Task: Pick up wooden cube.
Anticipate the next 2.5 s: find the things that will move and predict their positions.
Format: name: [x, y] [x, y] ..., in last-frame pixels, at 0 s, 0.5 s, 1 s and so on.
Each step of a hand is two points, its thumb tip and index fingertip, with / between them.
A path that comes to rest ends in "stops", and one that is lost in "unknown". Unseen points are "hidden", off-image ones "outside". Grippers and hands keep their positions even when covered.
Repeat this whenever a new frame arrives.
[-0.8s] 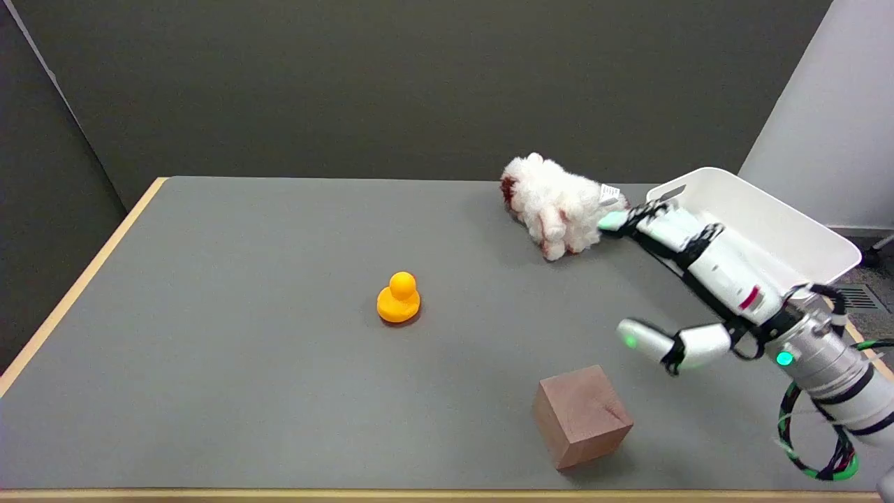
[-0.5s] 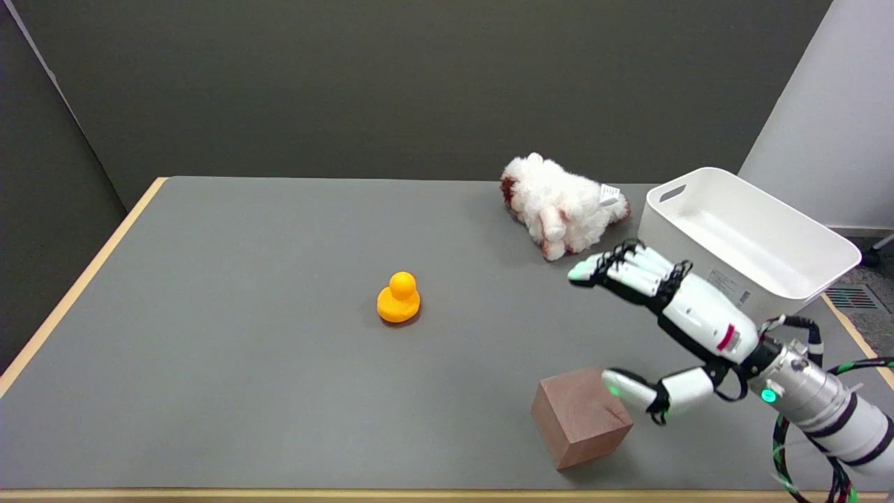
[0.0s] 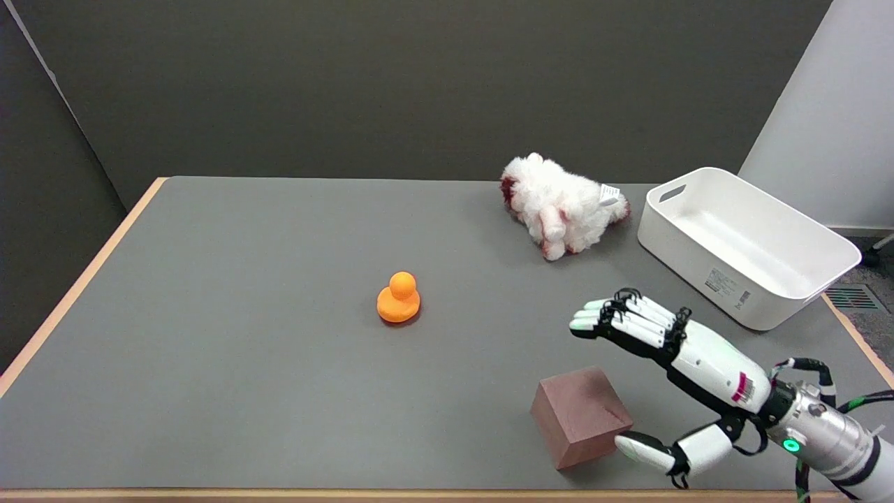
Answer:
brown wooden cube: [581, 416] [581, 416] [579, 415] [577, 414] [574, 411] [566, 391]
robot hand: [617, 440]/[571, 327] [617, 461]/[571, 338] [603, 453]/[559, 341] [588, 446]/[548, 344] [580, 443]/[550, 365] [566, 433]/[552, 347]

